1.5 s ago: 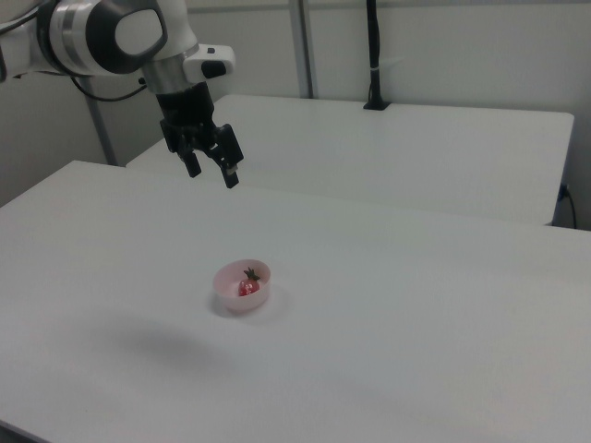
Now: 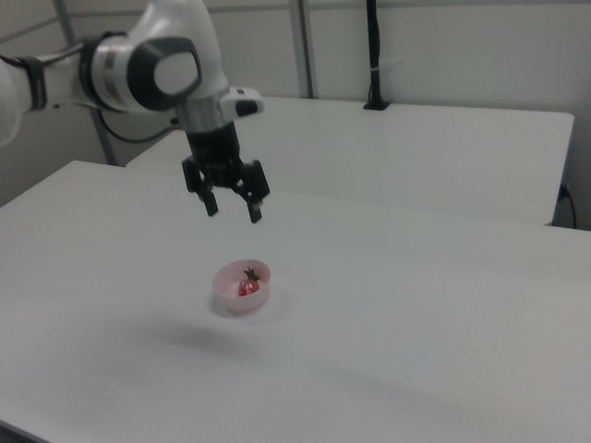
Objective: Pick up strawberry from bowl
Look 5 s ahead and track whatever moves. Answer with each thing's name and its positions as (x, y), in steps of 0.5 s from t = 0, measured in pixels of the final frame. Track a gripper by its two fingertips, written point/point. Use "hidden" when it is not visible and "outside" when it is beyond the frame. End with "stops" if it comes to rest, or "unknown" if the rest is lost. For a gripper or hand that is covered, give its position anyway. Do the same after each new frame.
red strawberry: (248, 285) (248, 285) (248, 285) (247, 286) (244, 288) (243, 289) (244, 285) (250, 269) (283, 272) (340, 308) (350, 323)
gripper: (256, 219)/(216, 213) (269, 268)/(235, 259) (265, 286)/(239, 275) (261, 288)/(236, 276) (262, 298)/(239, 287) (258, 295)/(245, 289) (258, 295)/(246, 289) (261, 269)/(249, 263) (299, 270)/(284, 265) (357, 319)/(340, 315) (371, 335)/(342, 328)

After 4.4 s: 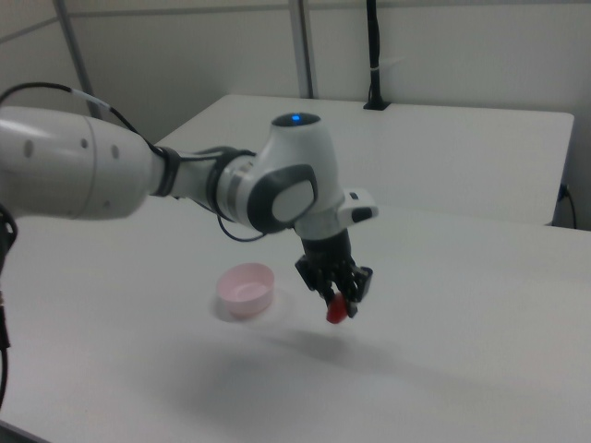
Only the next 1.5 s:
red strawberry: (339, 306) (348, 321) (354, 330) (354, 330)
gripper: (353, 314)/(336, 309) (368, 336)/(343, 329) (374, 301)/(333, 290) (300, 230)/(265, 217)

